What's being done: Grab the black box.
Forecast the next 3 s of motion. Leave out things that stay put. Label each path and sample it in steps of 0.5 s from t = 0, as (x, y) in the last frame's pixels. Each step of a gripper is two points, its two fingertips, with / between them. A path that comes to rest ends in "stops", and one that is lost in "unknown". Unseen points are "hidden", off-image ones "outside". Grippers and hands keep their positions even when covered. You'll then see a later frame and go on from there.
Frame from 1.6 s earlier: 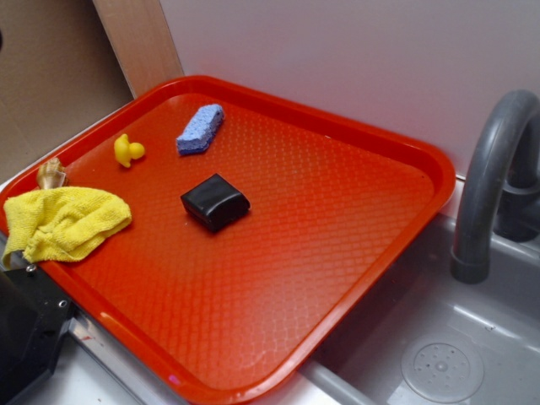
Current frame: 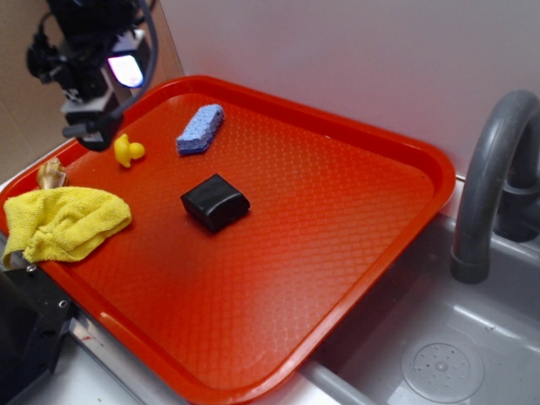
black box: (215, 202) (216, 204) (224, 200) (223, 198) (212, 202) (200, 205) (188, 206)
robot's right gripper: (147, 80)/(122, 125) (232, 133)/(185, 180) (264, 181)/(206, 210) (230, 185)/(169, 208) (206, 117)/(146, 149) (214, 169)/(152, 197) (220, 206)/(168, 229)

